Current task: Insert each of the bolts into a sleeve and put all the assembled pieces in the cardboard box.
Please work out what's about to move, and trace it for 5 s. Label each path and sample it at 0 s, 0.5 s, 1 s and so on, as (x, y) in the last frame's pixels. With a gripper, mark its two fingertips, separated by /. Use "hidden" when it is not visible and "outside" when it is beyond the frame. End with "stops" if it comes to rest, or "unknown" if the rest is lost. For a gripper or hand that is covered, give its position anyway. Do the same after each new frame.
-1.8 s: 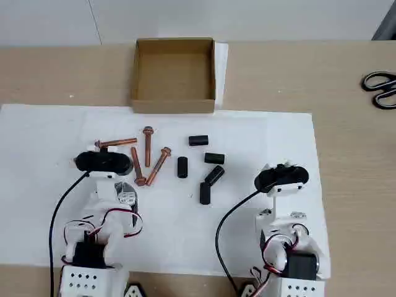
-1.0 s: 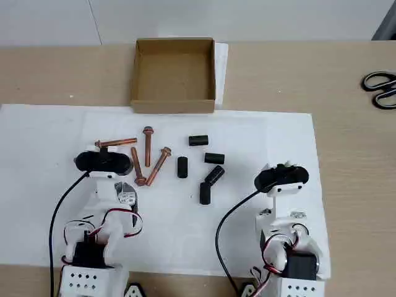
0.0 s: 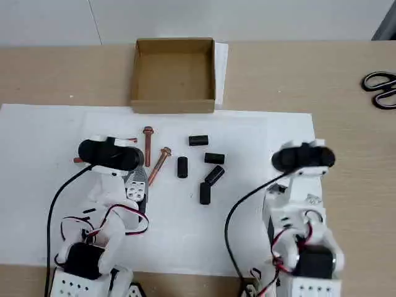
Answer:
left gripper: (136, 165)/(141, 166) (126, 142)/(131, 144) (111, 135)/(118, 135) (109, 140)/(115, 140) (108, 137)/(114, 138) (106, 135)/(118, 137) (118, 134)/(130, 136) (129, 134)/(143, 135) (140, 133)/(156, 134) stops
right gripper: (280, 178)/(286, 178) (288, 168)/(295, 169) (272, 171)/(278, 170) (255, 165)/(261, 163) (255, 167)/(261, 165) (255, 167)/(261, 165) (260, 167)/(266, 166) (265, 167)/(271, 166) (270, 168)/(277, 166) stops

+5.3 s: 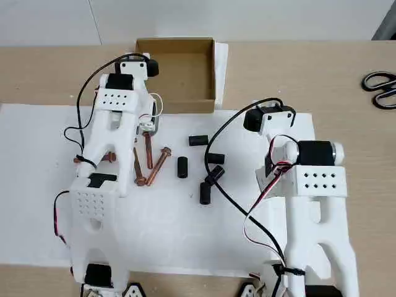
copper bolt: (148, 149) (148, 149) (149, 149) (149, 143) (144, 124) (143, 125) (142, 125) (141, 126) (137, 129) (135, 125) (131, 116)
left gripper: (137, 131)/(153, 132) (141, 137)/(157, 138) (144, 141)/(157, 143) (146, 134)/(154, 135) (142, 113)/(150, 114) (140, 113)/(148, 115) (140, 114)/(148, 115) (138, 115)/(146, 116) (134, 118)/(142, 119) (133, 114)/(141, 115) (127, 105)/(136, 106)
right gripper: (270, 168)/(277, 166) (270, 168)/(277, 166) (270, 168)/(277, 166) (269, 167)/(275, 165) (260, 161)/(267, 160) (222, 146)/(234, 143) (192, 143)/(209, 139) (178, 145)/(199, 142) (171, 145)/(193, 141) (170, 142)/(192, 138) (167, 146)/(189, 142)

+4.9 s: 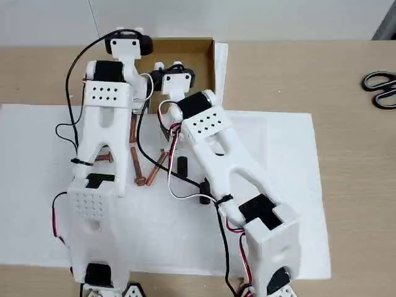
copper bolt: (134, 122) (123, 104) (121, 101) (119, 98) (119, 98) (119, 98) (119, 98) (119, 98) (119, 98) (119, 98) (116, 91)
black sleeve: (214, 158) hidden (214, 158) (214, 158) hidden hidden hidden (214, 158) (214, 158) hidden (218, 151)
left gripper: (131, 111)/(139, 112) (119, 94)/(127, 94) (117, 90)/(125, 90) (115, 87)/(123, 87) (115, 87)/(123, 87) (115, 87)/(123, 87) (115, 87)/(123, 87) (115, 87)/(123, 87) (115, 87)/(123, 87) (115, 87)/(123, 87) (111, 81)/(119, 80)
right gripper: (168, 140)/(191, 136) (160, 162)/(181, 156) (158, 165)/(178, 158) (163, 164)/(184, 157) (167, 167)/(187, 160) (170, 169)/(189, 162) (172, 169)/(188, 161) (174, 168)/(187, 161) (174, 168)/(186, 162) (190, 158)/(201, 153) (208, 136)/(219, 133)

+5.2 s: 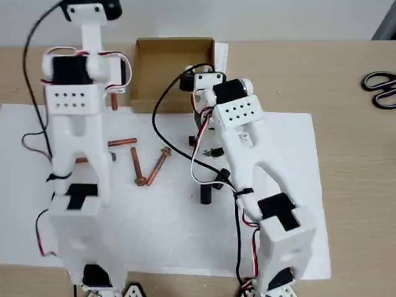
copper bolt: (113, 87) (104, 117) (131, 140) (148, 131) (157, 117) (158, 124) (158, 133) (158, 142) (156, 157) (163, 162) (171, 164)
black sleeve: hidden hidden hidden hidden (210, 153) (206, 163) (203, 177) (200, 191) (192, 195) (187, 194) (185, 193)
left gripper: (108, 77)/(116, 76) (100, 105)/(109, 105) (127, 128)/(135, 128) (142, 120)/(151, 119) (150, 108)/(158, 105) (150, 117)/(158, 113) (150, 129)/(159, 125) (150, 141)/(159, 137) (148, 153)/(158, 148) (155, 157)/(165, 151) (163, 158)/(173, 153)
right gripper: (213, 126)/(224, 124) (227, 129)/(238, 128) (233, 141)/(244, 140) (219, 151)/(231, 148) (204, 157)/(216, 152) (199, 168)/(212, 162) (196, 182)/(209, 175) (193, 196)/(205, 189) (185, 200)/(197, 192) (180, 200)/(193, 192) (178, 198)/(190, 190)

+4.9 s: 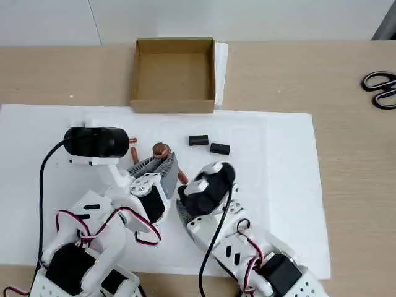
copper bolt: (171, 163) (173, 166) (174, 169) (180, 178) (181, 193) (179, 196) (181, 197) (183, 201) (189, 199) (198, 192) (207, 185)
black sleeve: (185, 194) (185, 191) (186, 191) (188, 197) hidden (182, 209) hidden (183, 207) (188, 203) (197, 195) (206, 187)
left gripper: (163, 158)/(173, 152) (164, 160)/(174, 154) (166, 163)/(176, 157) (174, 171)/(184, 166) (174, 187)/(184, 185) (172, 191)/(182, 188) (174, 190)/(184, 190) (172, 187)/(186, 194) (149, 180)/(164, 189) (113, 171)/(127, 175) (77, 162)/(90, 162)
right gripper: (178, 199)/(190, 191) (178, 195)/(191, 187) (178, 195)/(191, 187) (181, 202)/(193, 194) (179, 210)/(190, 201) (176, 212)/(187, 203) (178, 211)/(189, 203) (178, 211)/(189, 203) (182, 206)/(194, 198) (190, 198)/(202, 191) (197, 189)/(211, 183)

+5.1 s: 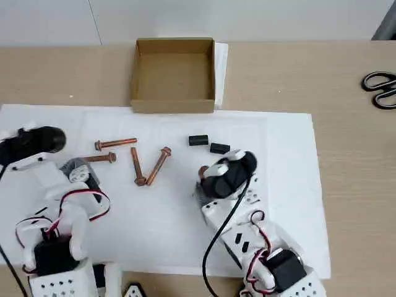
copper bolt: (209, 184) (242, 145) (231, 103) (215, 69) (205, 56) (200, 62) (200, 70) (200, 79) (200, 84) stops
black sleeve: (208, 185) (241, 149) (231, 107) (214, 72) (205, 58) (200, 64) (200, 74) (200, 84) (200, 90) hidden (200, 91)
left gripper: (70, 160)/(83, 159) (71, 163)/(81, 161) (79, 166)/(88, 163) stops
right gripper: (199, 187)/(212, 182) (232, 150)/(247, 149) (223, 110)/(238, 109) (208, 75)/(221, 73) (198, 61)/(211, 59) (194, 66)/(207, 64) (195, 76)/(207, 74) (195, 86)/(207, 84) (196, 96)/(208, 90) (198, 106)/(211, 94) (199, 113)/(213, 98)

